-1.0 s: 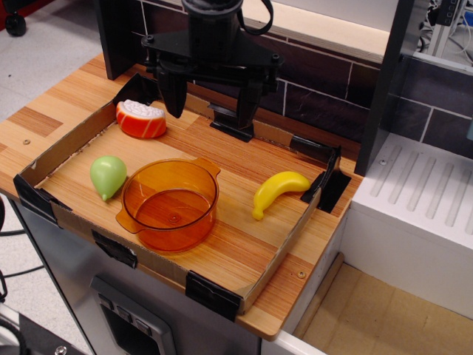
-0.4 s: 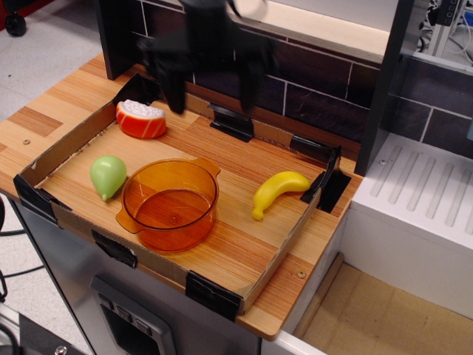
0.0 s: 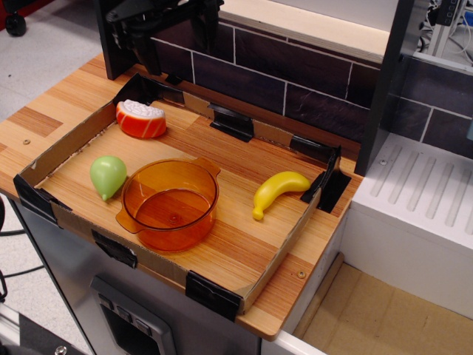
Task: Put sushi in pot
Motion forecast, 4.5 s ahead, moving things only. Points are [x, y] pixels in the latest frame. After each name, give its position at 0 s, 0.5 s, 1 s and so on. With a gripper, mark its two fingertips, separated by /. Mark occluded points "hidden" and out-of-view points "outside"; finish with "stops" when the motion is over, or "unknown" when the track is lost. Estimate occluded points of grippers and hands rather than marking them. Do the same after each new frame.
orange and white salmon sushi: [141, 120] [141, 120] [141, 120] [141, 120] [147, 123] [156, 98] [166, 116] [171, 162] [163, 201] [156, 204]
black robot gripper: [154, 74]/[208, 52] [135, 98]/[178, 75] [131, 119]/[167, 94] [126, 138]/[163, 112] [134, 142]/[162, 119] [139, 121]/[173, 97] [143, 139]/[185, 118] [148, 180]/[196, 163] [146, 201]/[207, 188] [140, 163]/[207, 146]

